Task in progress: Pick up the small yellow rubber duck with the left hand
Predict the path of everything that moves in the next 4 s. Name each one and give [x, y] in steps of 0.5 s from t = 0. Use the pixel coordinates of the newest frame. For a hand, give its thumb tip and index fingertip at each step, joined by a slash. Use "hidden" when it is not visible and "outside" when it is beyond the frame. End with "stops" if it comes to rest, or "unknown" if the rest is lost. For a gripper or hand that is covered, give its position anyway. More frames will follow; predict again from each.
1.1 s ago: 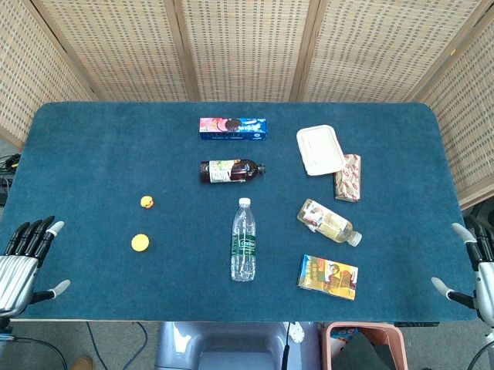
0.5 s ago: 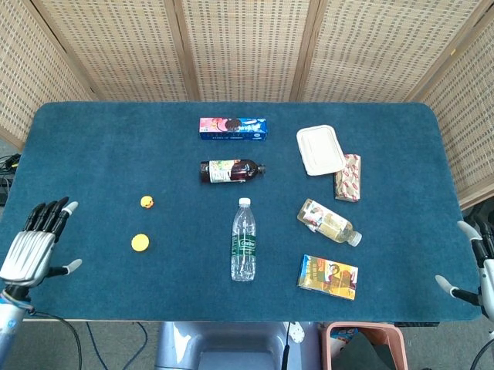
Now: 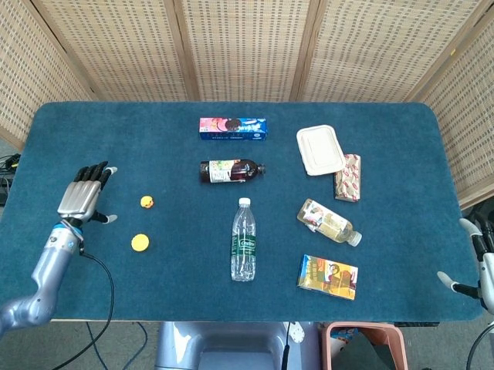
small yellow rubber duck: [147, 202] [147, 202] [147, 202] [147, 201] [142, 210] [140, 230] [140, 239] stops
left robot hand: [116, 217]/[116, 169] [131, 209]/[133, 186] [141, 210]/[143, 192] [145, 208]/[147, 193] [140, 217]/[143, 202] [136, 236]/[141, 221] [135, 245]/[142, 230] [134, 247]/[142, 230] [132, 249]/[142, 206]

